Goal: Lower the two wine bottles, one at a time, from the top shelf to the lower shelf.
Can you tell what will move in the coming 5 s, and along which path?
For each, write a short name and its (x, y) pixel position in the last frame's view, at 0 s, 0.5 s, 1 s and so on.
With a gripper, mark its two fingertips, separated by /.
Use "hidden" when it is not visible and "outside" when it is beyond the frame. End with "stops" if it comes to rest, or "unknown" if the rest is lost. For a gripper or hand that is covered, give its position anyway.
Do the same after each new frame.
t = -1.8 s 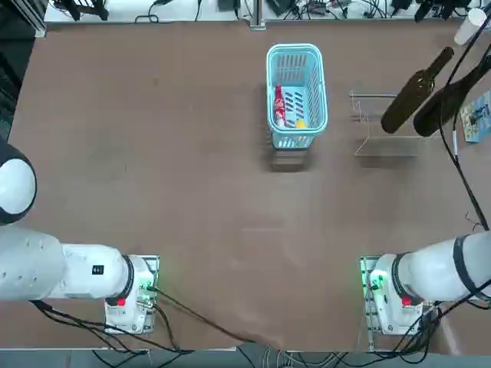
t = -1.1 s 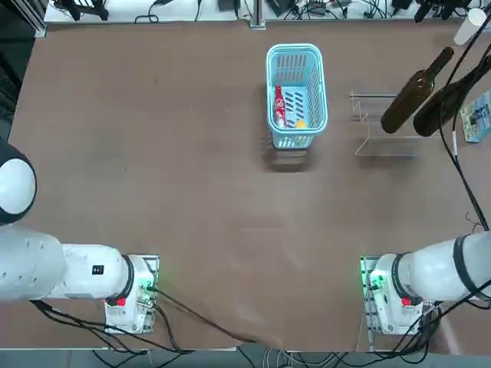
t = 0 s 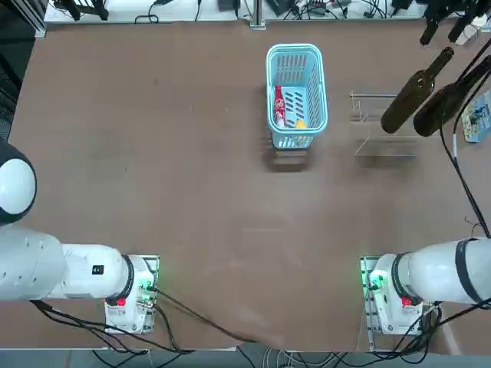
straight-sided brown wine bottle: (414, 94) (414, 94) (414, 94) (414, 94) (414, 94) (414, 94) (414, 94) (414, 94) (414, 94) (412, 86) (410, 79)
right gripper: (424, 42)/(452, 40) (426, 50)/(452, 48) (427, 58)/(453, 56) (429, 65)/(453, 64) (430, 66)/(452, 66) (430, 67)/(452, 67) (431, 67)/(451, 67) (432, 66)/(450, 66) (433, 64)/(449, 66) (432, 56)/(447, 57) (431, 47)/(445, 48)

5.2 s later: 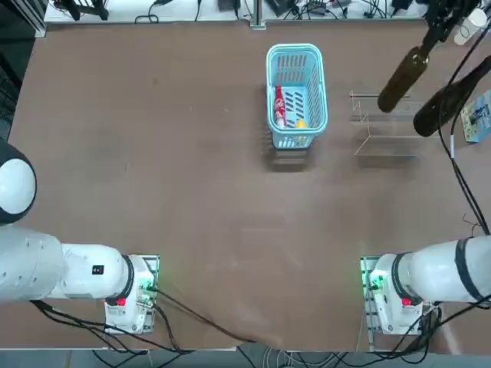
straight-sided brown wine bottle: (407, 71) (401, 57) (398, 53) (392, 54) (388, 61) (386, 65) stops
right gripper: (427, 39)/(441, 40) (419, 26)/(432, 27) (414, 22)/(428, 23) (409, 23)/(422, 25) (403, 30)/(415, 32) (400, 34)/(412, 35) (398, 36)/(410, 38) (395, 37)/(413, 34) (393, 26)/(414, 24) (410, 23)/(432, 22) (447, 36)/(471, 32)

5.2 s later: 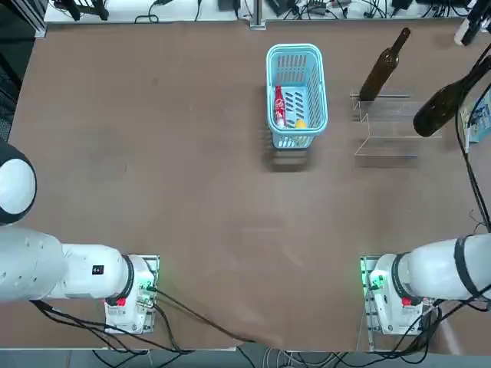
tapered dark wine bottle: (448, 101) (448, 101) (448, 101) (448, 101) (448, 101) (448, 101) (448, 101) (448, 101) (447, 97) (444, 79) (439, 65)
right gripper: (466, 43)/(489, 37) (468, 63)/(489, 59) (473, 66)/(489, 69) (475, 66)/(489, 71) (476, 66)/(489, 72) (476, 66)/(489, 72) (477, 65)/(489, 72) (477, 65)/(489, 71) (476, 60)/(488, 66) (472, 42)/(484, 47) (465, 27)/(476, 31)

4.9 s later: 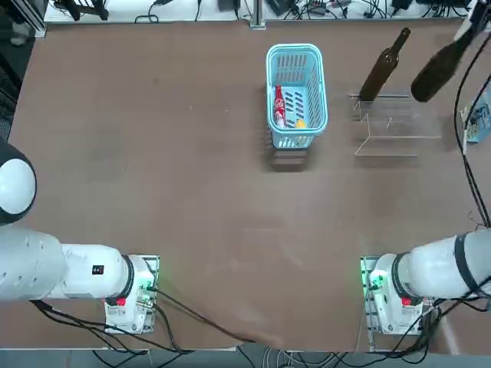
tapered dark wine bottle: (442, 66) (430, 61) (421, 62) (416, 69) (414, 72) stops
right gripper: (469, 28)/(480, 32) (453, 24)/(463, 28) (442, 26)/(452, 29) (437, 33)/(447, 36) (434, 36)/(445, 39) (434, 35)/(445, 37) (434, 35)/(446, 36) (427, 26)/(443, 26) (421, 18)/(440, 16) (422, 21)/(445, 20) (423, 25)/(449, 23)

